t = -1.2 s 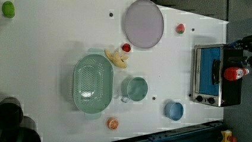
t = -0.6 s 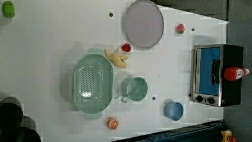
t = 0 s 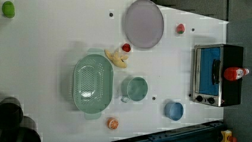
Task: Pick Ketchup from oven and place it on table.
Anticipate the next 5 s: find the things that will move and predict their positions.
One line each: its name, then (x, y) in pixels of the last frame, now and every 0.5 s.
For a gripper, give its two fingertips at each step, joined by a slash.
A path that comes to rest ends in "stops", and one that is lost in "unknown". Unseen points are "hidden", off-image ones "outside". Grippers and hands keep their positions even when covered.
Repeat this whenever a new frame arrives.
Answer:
red ketchup bottle: (235, 73) (235, 73) (236, 73) (240, 74) (245, 75) (244, 69) (238, 56) (227, 46) (187, 60) (176, 68) (165, 74)
black robot gripper: outside (243, 70)/(251, 87) (238, 68)/(238, 85) (239, 69)/(240, 84) (241, 69)/(242, 83) (237, 65)/(241, 78) (228, 56)/(237, 70) (215, 50)/(228, 63) (176, 65)/(189, 74) (166, 71)/(178, 80) (158, 75)/(169, 85)

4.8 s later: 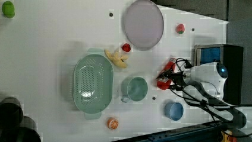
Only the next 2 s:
black robot gripper: (156, 78)/(167, 87) (161, 71)/(171, 82) (206, 55)/(212, 72) outside outside

